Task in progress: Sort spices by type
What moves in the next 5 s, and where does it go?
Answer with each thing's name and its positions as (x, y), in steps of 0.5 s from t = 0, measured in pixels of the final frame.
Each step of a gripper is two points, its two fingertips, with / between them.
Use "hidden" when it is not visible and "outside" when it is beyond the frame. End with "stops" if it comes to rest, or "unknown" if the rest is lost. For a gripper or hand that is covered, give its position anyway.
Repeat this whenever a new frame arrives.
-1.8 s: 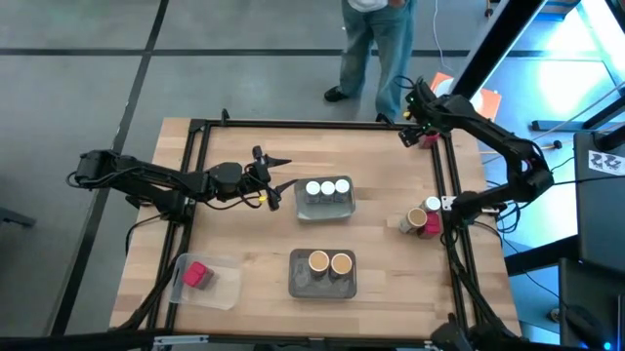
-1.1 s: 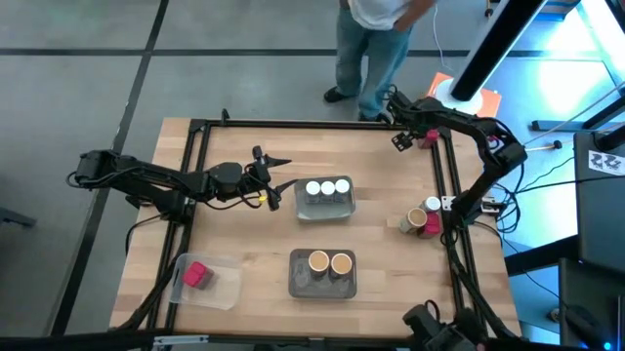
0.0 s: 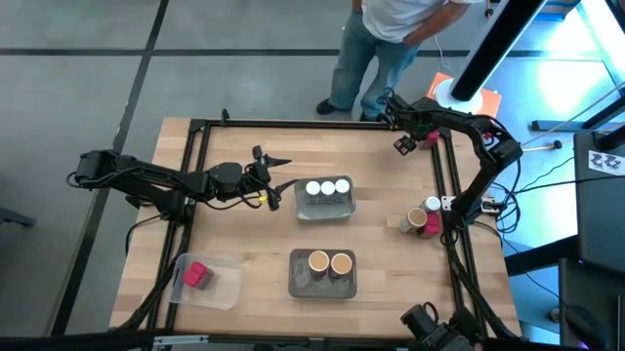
red-lidded spice tin: (428, 139) (426, 142) (426, 142) (423, 144) (417, 147) (411, 150) (411, 150) (411, 150) (410, 150) (394, 149) (369, 146)
robot's right gripper: (415, 145)/(428, 134) (413, 144)/(426, 133) (416, 139)/(431, 130) (417, 141)/(431, 131) (410, 145)/(423, 134) (402, 149)/(415, 138) (404, 146)/(418, 137) (402, 152)/(416, 143) (404, 150)/(413, 144) (400, 147)/(410, 140) (374, 146)/(381, 136)

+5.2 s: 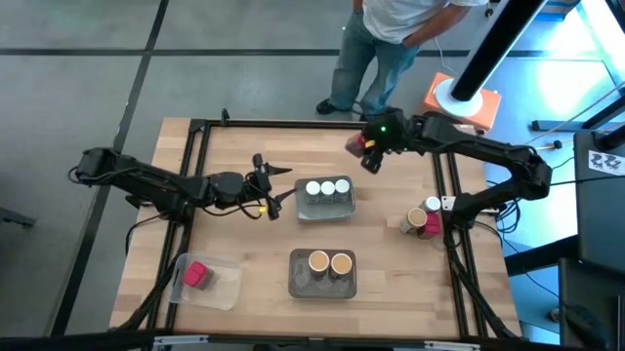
red-lidded spice tin: (358, 145) (334, 168) (308, 196) (283, 215) (277, 225) (278, 228) (279, 228) (279, 228) (279, 228) (278, 227) (257, 240)
robot's left gripper: (293, 171)/(298, 189) (282, 194)/(286, 214) (258, 213)/(262, 233) (247, 210)/(252, 229) (246, 209)/(252, 228) (247, 208)/(252, 226) (252, 208)/(258, 226) (270, 216)/(277, 232) (278, 215)/(284, 231) (279, 221)/(283, 232) (260, 234)/(264, 248)
robot's right gripper: (362, 149)/(368, 138) (338, 173)/(342, 159) (315, 207)/(315, 191) (283, 219)/(282, 204) (282, 229)/(281, 216) (283, 232)/(281, 217) (289, 234)/(287, 216) (329, 214)/(328, 195) (354, 207)/(357, 190) stops

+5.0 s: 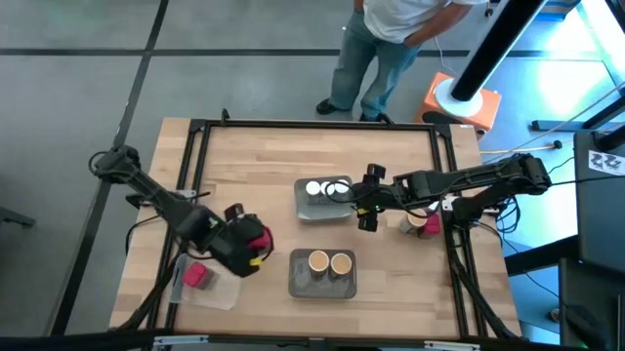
red-lidded spice tin: (258, 239) (242, 257) (226, 276) stops
robot's left gripper: (262, 233)/(265, 246) (230, 266)/(236, 278) (220, 272)/(228, 281) (221, 268)/(231, 276) (219, 269)/(231, 281) (240, 241)/(249, 258) (281, 215)/(283, 232) (300, 191)/(301, 207) (304, 182)/(305, 199) stops
robot's right gripper: (351, 205)/(355, 188) (352, 203)/(355, 185) (351, 202)/(354, 185) (350, 202)/(353, 185) (350, 202)/(353, 185) (351, 203)/(354, 185) (381, 204)/(386, 187) (404, 206)/(412, 192) (405, 215)/(415, 193) (415, 220)/(422, 200) (413, 221)/(418, 201)

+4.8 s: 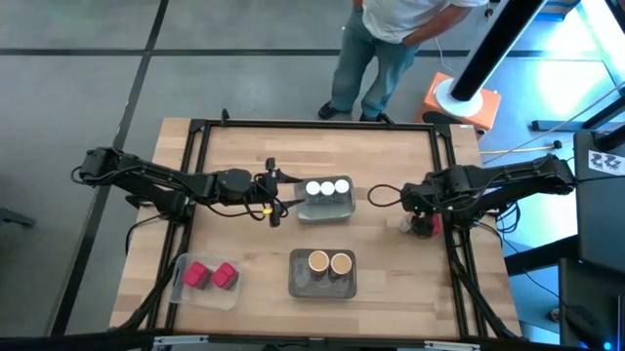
tan-lidded spice jar: (412, 220) (412, 220) (412, 220) (405, 220) (374, 218) (347, 253) (336, 289) (341, 285) stops
robot's left gripper: (303, 182)/(305, 199) (303, 183)/(305, 200) (303, 182)/(305, 199) (303, 182)/(305, 199) (302, 184)/(304, 200) (301, 197)/(301, 214) (298, 209)/(296, 226) stops
robot's right gripper: (415, 221)/(421, 201) (413, 225)/(418, 204) (412, 229)/(418, 209) (408, 226)/(412, 210) (381, 225)/(383, 207) (358, 258)/(357, 237) (345, 295)/(345, 273) (346, 294)/(349, 273) (348, 291)/(352, 272) (346, 296)/(352, 269) (355, 286)/(362, 257)

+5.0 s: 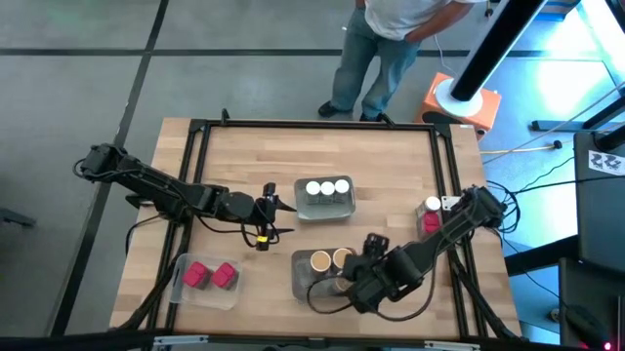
red-lidded spice tin: (429, 225) (429, 225) hidden hidden hidden hidden hidden hidden hidden hidden (365, 229)
robot's right gripper: (355, 286)/(362, 257) (386, 252)/(400, 227) (406, 231)/(428, 217) (422, 234)/(447, 225) (418, 233)/(443, 226) (417, 225)/(442, 220) (414, 227)/(439, 223) (416, 228)/(435, 224) (416, 229)/(428, 225) (394, 232)/(404, 225) (365, 234)/(372, 223)

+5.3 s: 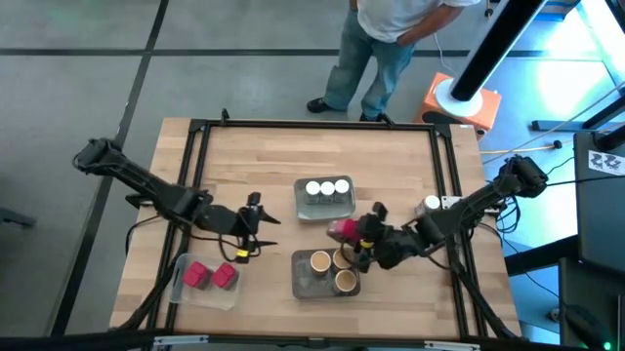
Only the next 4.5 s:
red-lidded spice tin: (344, 231) (312, 230) (280, 236) stops
robot's left gripper: (282, 224)/(279, 242) (253, 226)/(251, 243) (243, 222)/(241, 238) (244, 219)/(242, 235) (246, 220)/(245, 237) (250, 222)/(248, 239) (250, 222)/(248, 239) (251, 223)/(249, 240) (266, 230)/(265, 248) (281, 224)/(279, 243)
robot's right gripper: (342, 237)/(348, 224) (312, 238)/(315, 224) (281, 242)/(283, 226) (278, 240)/(279, 227) (281, 239)/(282, 226) (282, 241)/(284, 228) (282, 243)/(283, 228) (282, 244)/(284, 222) (315, 243)/(319, 218) (354, 245)/(363, 223)

